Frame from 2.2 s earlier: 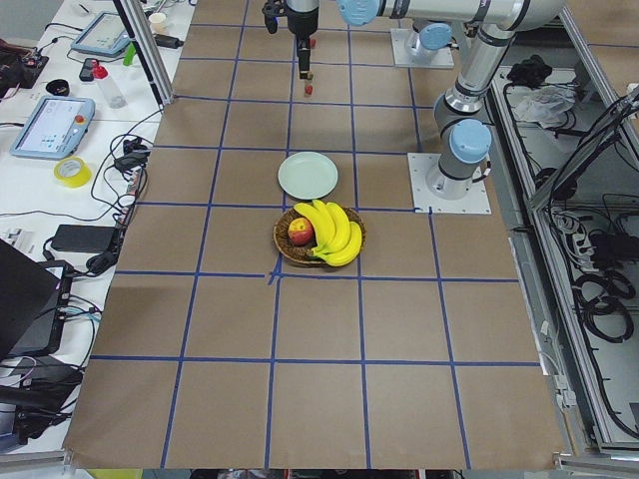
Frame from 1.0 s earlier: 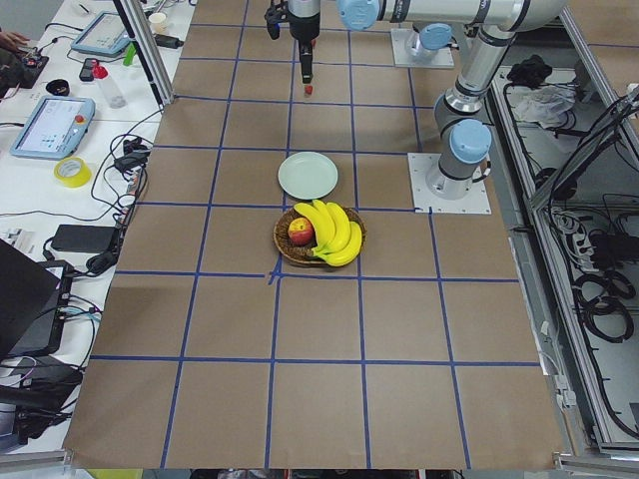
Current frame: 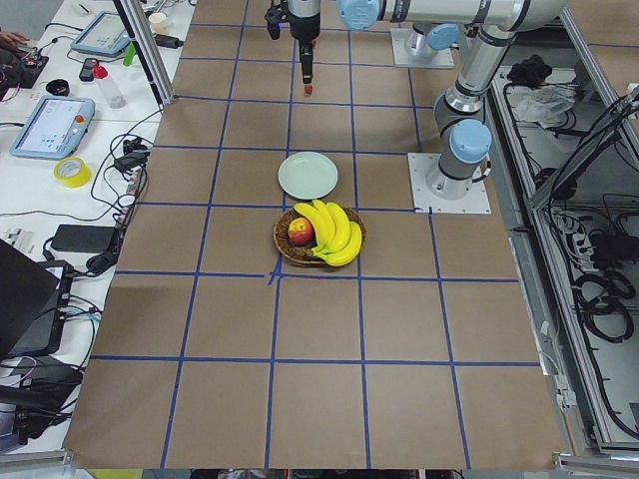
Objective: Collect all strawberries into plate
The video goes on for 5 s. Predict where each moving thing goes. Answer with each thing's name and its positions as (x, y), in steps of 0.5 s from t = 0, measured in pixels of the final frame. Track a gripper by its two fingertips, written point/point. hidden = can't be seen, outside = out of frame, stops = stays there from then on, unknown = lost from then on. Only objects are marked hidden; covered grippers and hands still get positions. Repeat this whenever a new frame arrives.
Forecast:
red strawberry: (309, 90) (309, 90) (309, 90) (308, 90) (307, 92) (307, 94) (313, 117) (315, 123) stops
robot's right gripper: (285, 13)/outside (291, 65)/(292, 50) (308, 95)/(311, 80) (311, 99)/(313, 89) (308, 96)/(309, 91) (310, 107)/(311, 103) (315, 126)/(317, 121) (315, 127)/(317, 117) (299, 93)/(302, 80) (297, 70)/(299, 58) (307, 82)/(309, 72)

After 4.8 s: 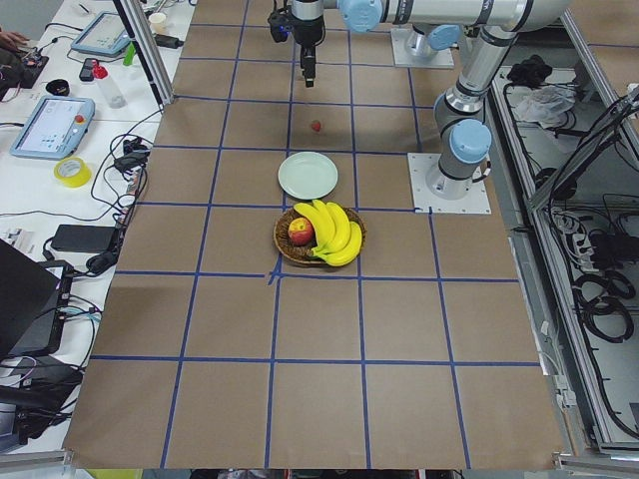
robot's left gripper: (310, 88)/(308, 69) (311, 90)/(308, 70) (310, 91)/(308, 71) (309, 92)/(307, 72) (308, 96)/(306, 77) (310, 106)/(306, 86) (309, 109)/(306, 89) (309, 110)/(305, 91) (309, 111)/(305, 91) (307, 110)/(303, 91) (304, 105)/(301, 85)
robot's right gripper: (304, 77)/(306, 65) (309, 86)/(311, 77) (307, 85)/(308, 81) (310, 107)/(312, 103) (310, 122)/(313, 118) (308, 113)/(311, 100) (298, 74)/(300, 61) (301, 49)/(301, 36) (310, 49)/(310, 38) (313, 52)/(312, 45) (311, 53)/(311, 48)

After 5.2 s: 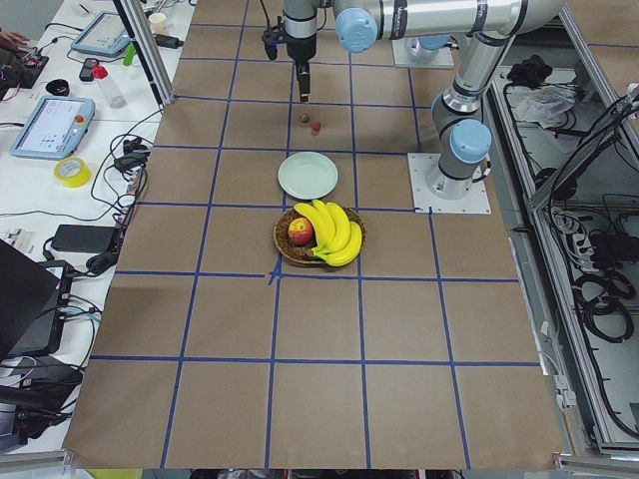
robot's left gripper: (304, 102)/(301, 82) (304, 97)/(301, 76) (308, 94)/(304, 74) (311, 92)/(308, 72) (315, 92)/(311, 72) (316, 91)/(312, 70) (314, 93)/(311, 72) (312, 105)/(311, 84) (308, 115)/(309, 94) (305, 124)/(306, 104) (296, 121)/(300, 102)
robot's right gripper: (307, 61)/(308, 57) (308, 94)/(310, 90) (317, 114)/(319, 111) (314, 114)/(318, 108) (298, 90)/(303, 79) (286, 31)/(291, 20) outside outside stops

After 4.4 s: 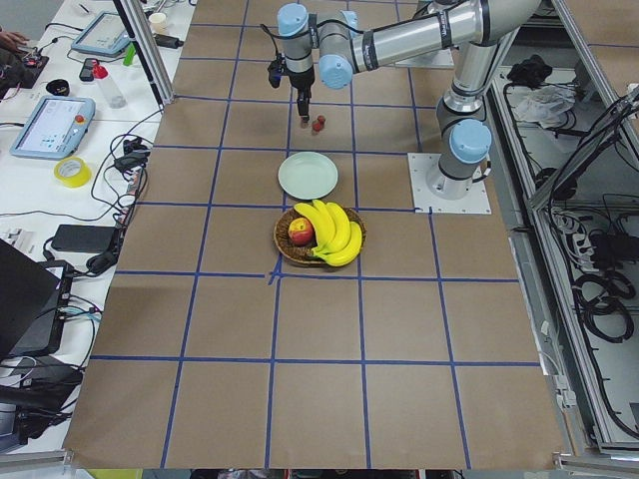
strawberry with green top: (305, 118) (305, 118) (305, 118) (305, 118) (305, 118) (304, 118) (302, 129) (298, 149) (294, 169) (296, 182) (301, 186)
robot's left gripper: (306, 122)/(307, 102) (298, 122)/(301, 102) (290, 122)/(295, 103) (293, 126)/(298, 108) (299, 129)/(304, 112) (300, 128)/(304, 112) (297, 122)/(299, 116) (283, 120)/(286, 114) (280, 159)/(282, 152) (300, 193)/(300, 185) (302, 192)/(302, 184)

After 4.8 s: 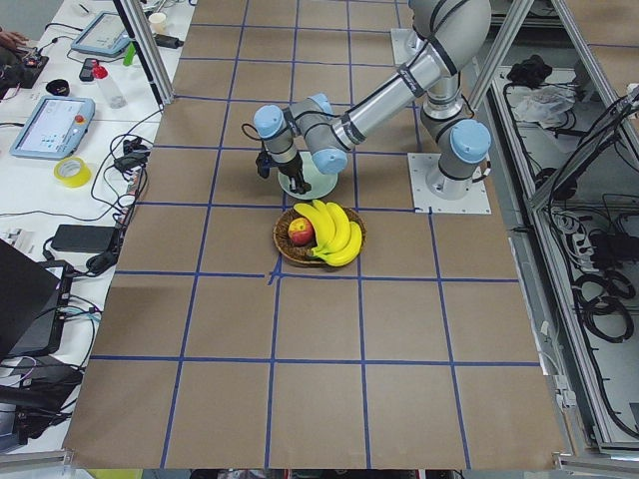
red strawberry: hidden hidden hidden (316, 126) (316, 126) (316, 126) (316, 126) (315, 126) (307, 124) (294, 122) (283, 140)
robot's left gripper: (303, 194)/(303, 187) (298, 188)/(297, 171) (294, 165)/(292, 144) (303, 134)/(300, 116) (314, 128)/(308, 110) (316, 131)/(309, 113) (319, 134)/(312, 117) (319, 135)/(312, 122) (314, 132)/(311, 125) (296, 128)/(293, 121) (282, 145)/(279, 137)

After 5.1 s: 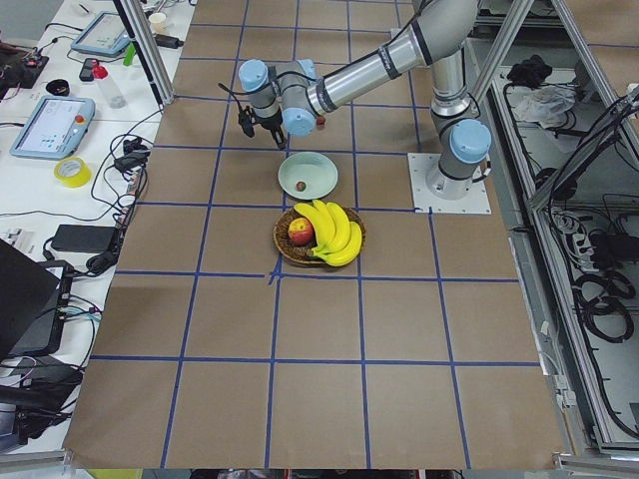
red strawberry: (282, 144) (296, 157) (311, 171) (322, 182) stops
red strawberry: (321, 120) hidden hidden hidden hidden (321, 120) (321, 121) (316, 120) (310, 118) (304, 120) (302, 143)
robot's left gripper: (283, 149)/(280, 141) (297, 174)/(294, 166) (312, 180)/(304, 162) (306, 148)/(296, 129) (310, 122)/(300, 104) (318, 126)/(307, 109) (321, 129)/(311, 112) (324, 127)/(316, 113) (322, 123)/(318, 117) (301, 125)/(298, 119) (294, 148)/(292, 141)

